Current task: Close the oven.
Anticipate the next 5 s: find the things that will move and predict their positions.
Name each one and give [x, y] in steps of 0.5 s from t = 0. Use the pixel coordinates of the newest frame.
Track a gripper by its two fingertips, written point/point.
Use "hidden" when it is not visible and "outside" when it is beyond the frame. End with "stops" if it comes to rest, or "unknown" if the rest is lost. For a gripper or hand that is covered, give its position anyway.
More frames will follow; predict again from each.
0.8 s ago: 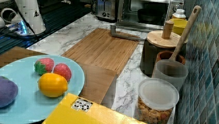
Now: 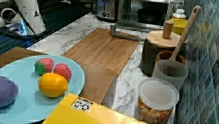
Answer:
robot gripper: outside outside [118, 34]/[122, 36] [123, 33]/[127, 34] [132, 32]/[136, 33] [135, 33]/[139, 34] [135, 37]/[138, 38] [135, 40]/[138, 41] [136, 41]/[139, 41] [135, 37]/[138, 38] [134, 32]/[137, 33]

